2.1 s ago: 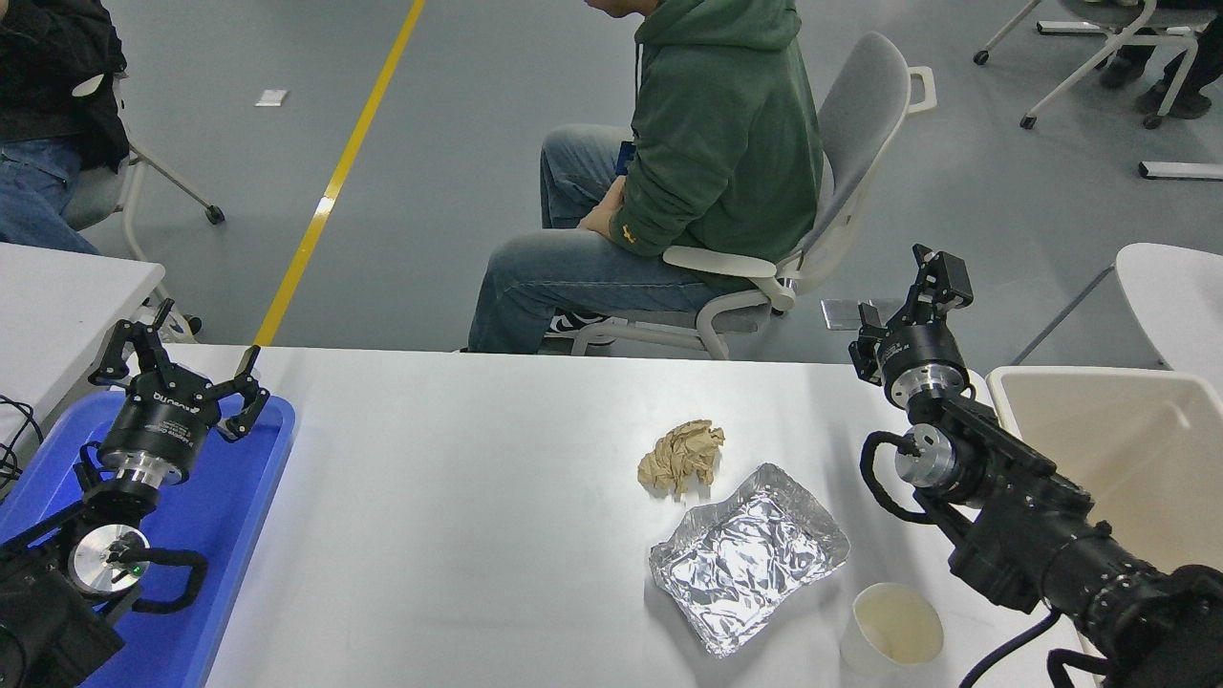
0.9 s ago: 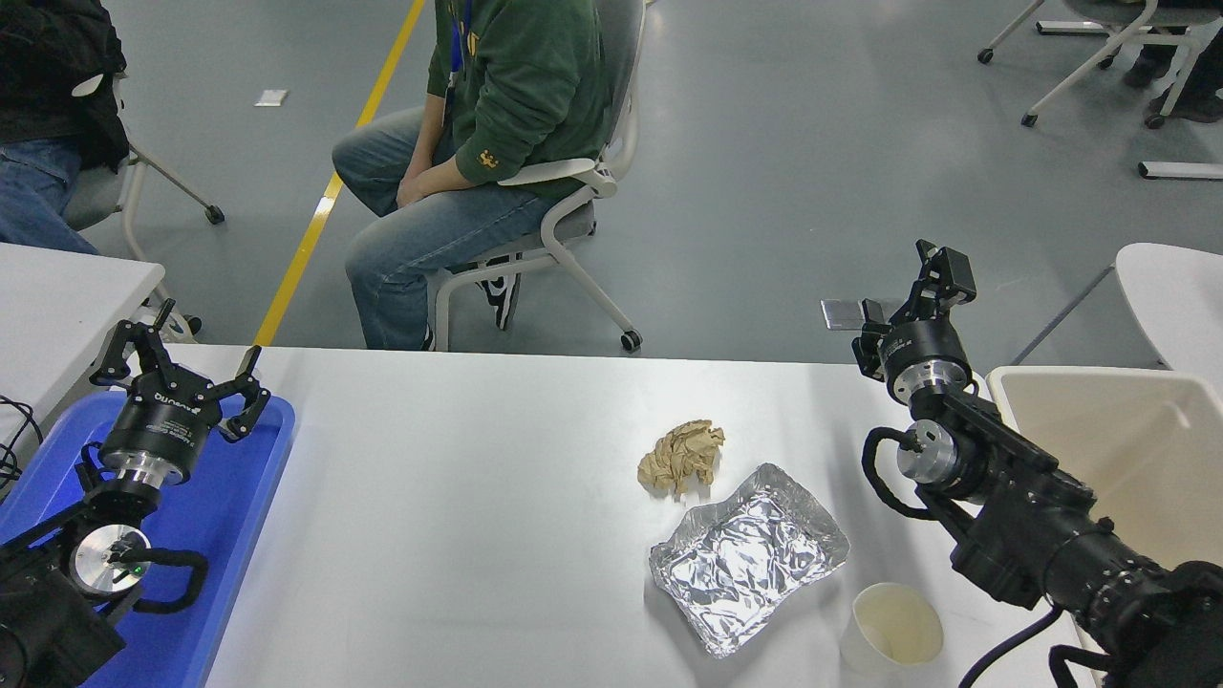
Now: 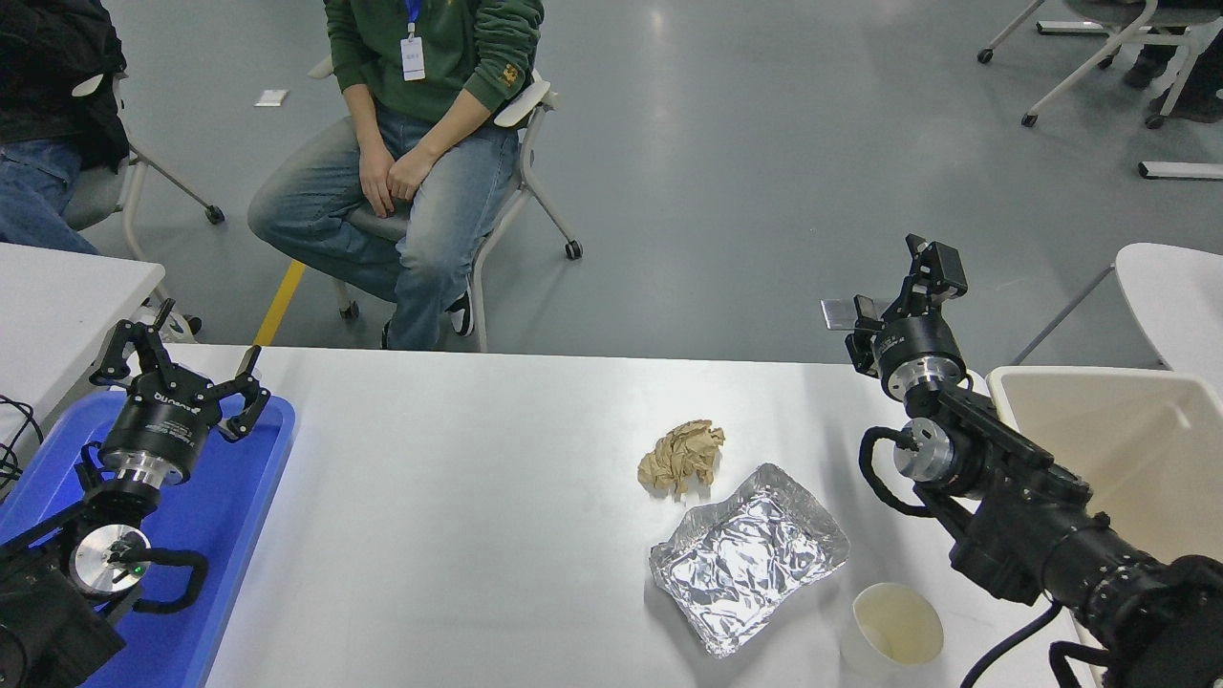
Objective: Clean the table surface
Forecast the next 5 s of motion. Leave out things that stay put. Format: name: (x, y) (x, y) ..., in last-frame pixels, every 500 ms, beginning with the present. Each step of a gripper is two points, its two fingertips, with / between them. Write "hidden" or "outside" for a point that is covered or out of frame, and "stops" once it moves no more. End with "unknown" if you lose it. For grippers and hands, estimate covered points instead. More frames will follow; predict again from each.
robot's right gripper: (913, 232)/(865, 288) (894, 222)/(849, 280) (863, 224)/(829, 285) (813, 227)/(801, 289) (753, 320)/(774, 363) (755, 374)/(796, 390) (866, 410)/(911, 411) (987, 505)/(1042, 494) (1056, 566)/(1134, 584) (996, 600)/(1067, 644) (933, 609)/(999, 657)

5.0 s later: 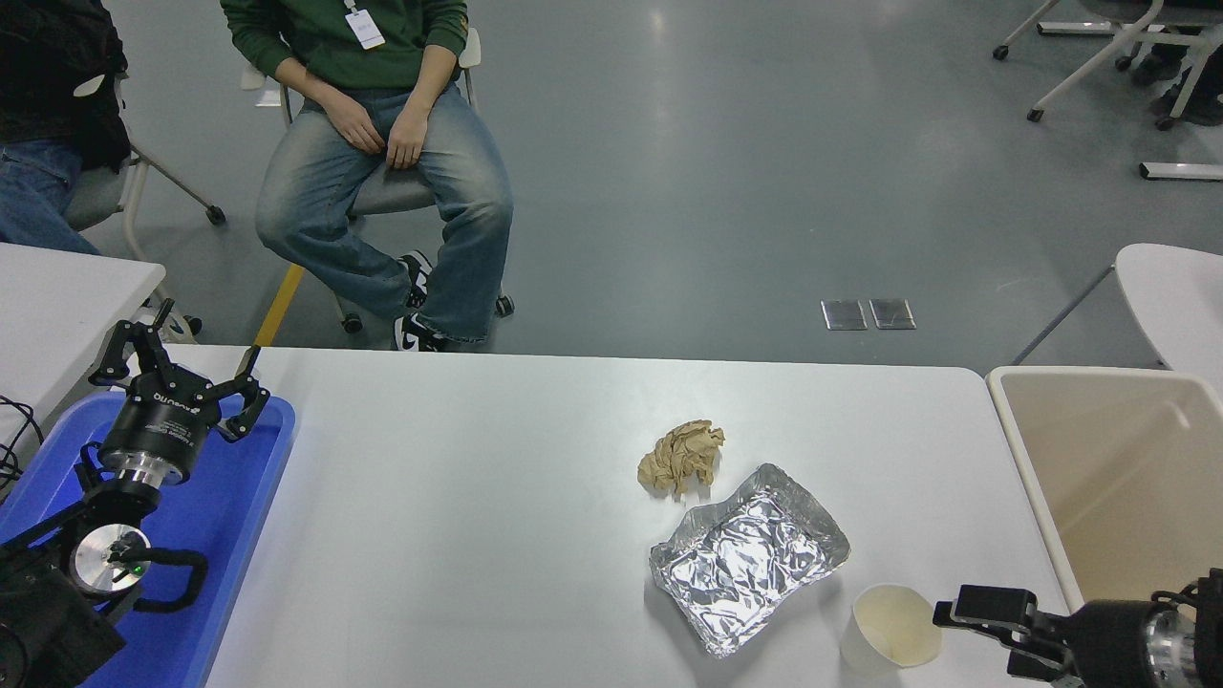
white paper cup: (890, 633) (890, 633) (890, 633) (890, 633) (889, 633) (879, 633) (913, 597) (981, 507) (1064, 424) (1117, 398) (1153, 379)
robot's right gripper: (932, 609)/(998, 657) (898, 611)/(963, 656) (888, 617)/(953, 654) (870, 624)/(931, 655) (881, 643)/(881, 643) (891, 639)/(891, 639) (922, 606)/(922, 606) (992, 514)/(992, 514) (1077, 434)/(1077, 434) (1126, 409)/(1126, 409) (1165, 392)/(1165, 392)

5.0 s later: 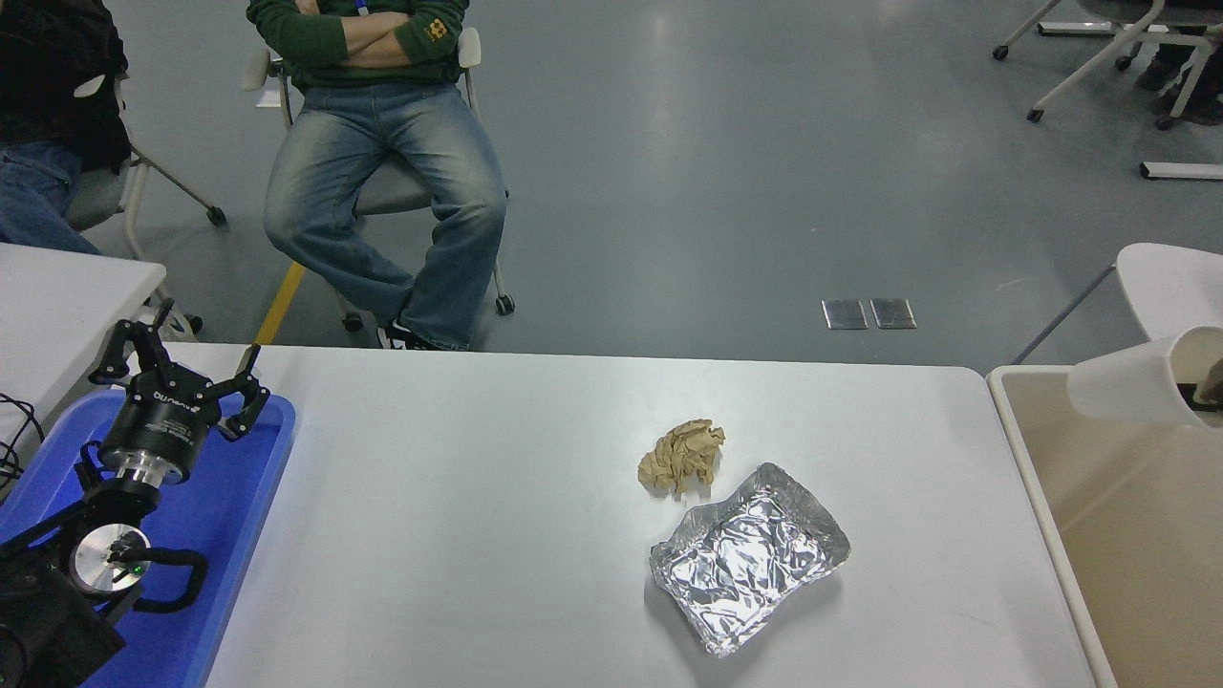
white paper cup: (1154, 378) (1198, 390) (1204, 431) (1181, 477) (1148, 504) hidden hidden hidden hidden hidden hidden
robot's right gripper: (1166, 392)/(1166, 392) outside outside (1196, 494)/(1196, 494) (1145, 524)/(1145, 524) (1121, 493)/(1165, 563) (1130, 488)/(1174, 558) (1176, 445)/(1213, 518) (1121, 388)/(1138, 462) (961, 333)/(977, 403) (881, 335)/(905, 397)

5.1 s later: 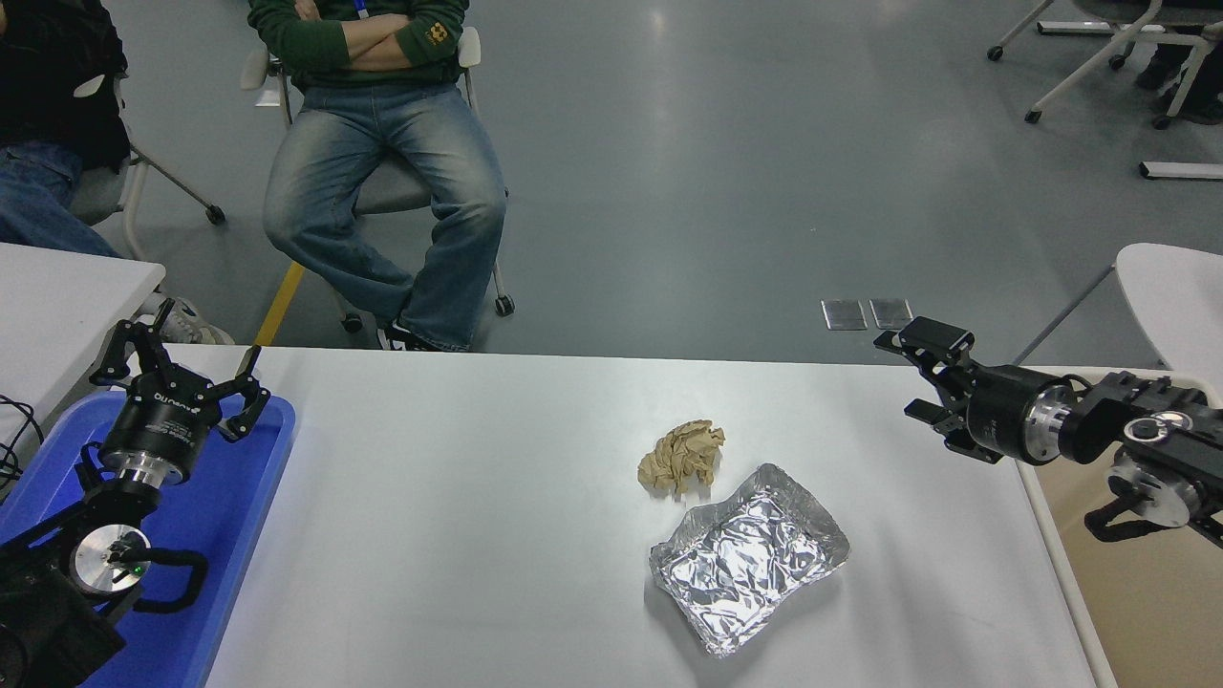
robot's right gripper: (876, 336)/(901, 399) (892, 405)/(938, 452) (885, 377)/(929, 423) (885, 256)/(878, 328) (867, 269)/(822, 333) (909, 278)/(845, 326) (924, 288)/(858, 334) (911, 286)/(855, 338) (896, 292)/(849, 346) (887, 301)/(846, 357) (884, 337)/(870, 395)

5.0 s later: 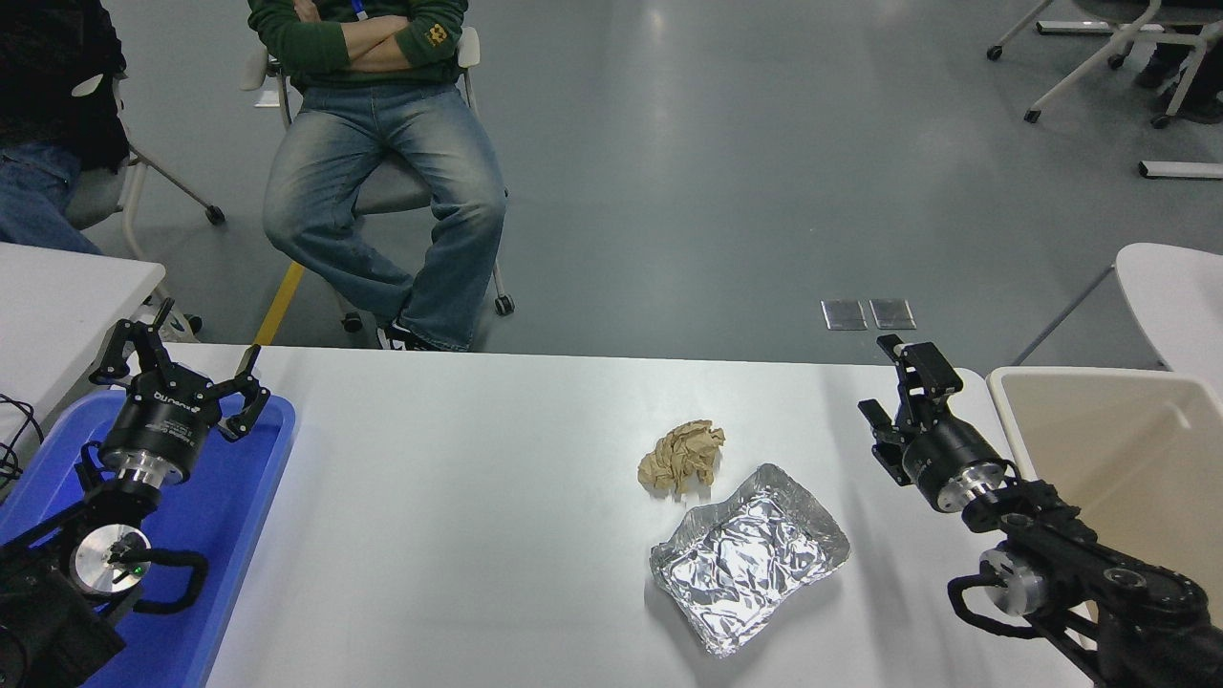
aluminum foil tray: (749, 558) (749, 558) (749, 558) (749, 558) (749, 558) (749, 558) (749, 558) (749, 558) (755, 571) (792, 555) (902, 482)
robot's right gripper: (884, 337)/(869, 395) (903, 398)/(925, 441) (936, 531)/(985, 563) (879, 543)/(934, 590) (801, 566)/(857, 616) (776, 581)/(833, 630) (751, 570)/(804, 616) (749, 575)/(777, 597) (781, 593)/(781, 593) (818, 565)/(818, 565) (938, 481)/(938, 481)

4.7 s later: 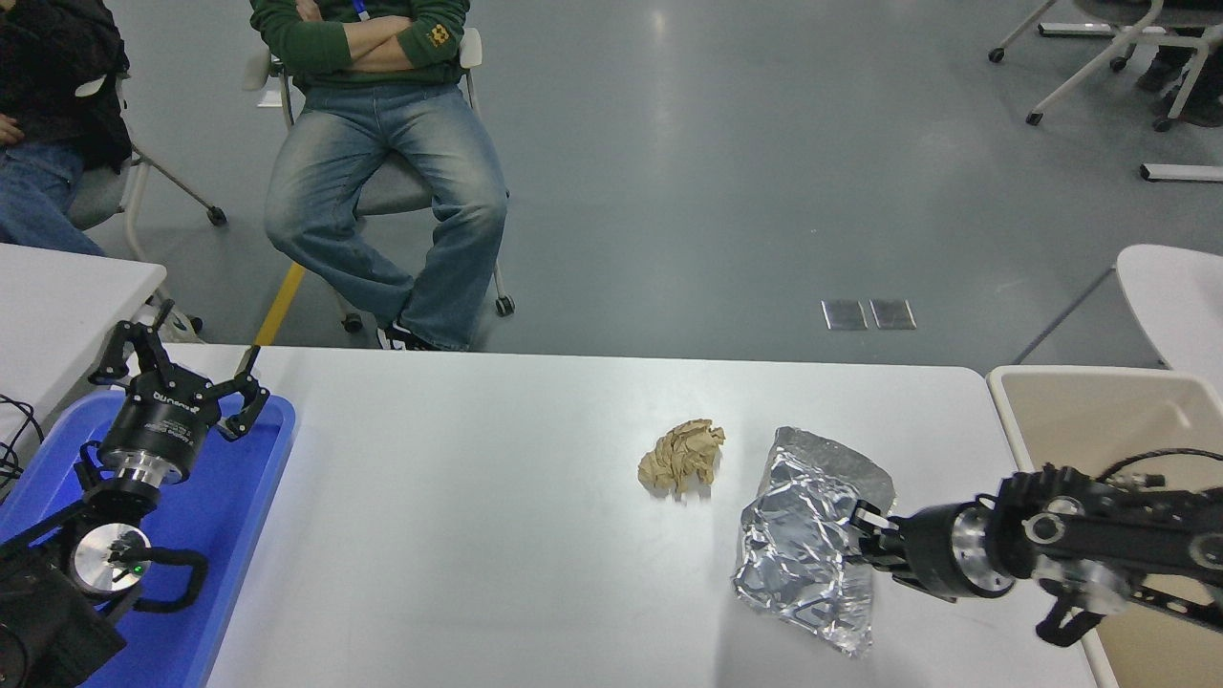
aluminum foil tray: (814, 539) (961, 443) (1051, 410) (1103, 398) (1159, 396) (1177, 421) (1182, 446) hidden hidden hidden hidden
robot's right gripper: (863, 532)/(863, 532) (992, 450)/(992, 450) (1074, 422)/(1074, 422) (1132, 410)/(1132, 410) (1215, 412)/(1215, 412) outside outside (1218, 457)/outside (1212, 452)/outside (1102, 406)/(1124, 480) (969, 306)/(967, 380)

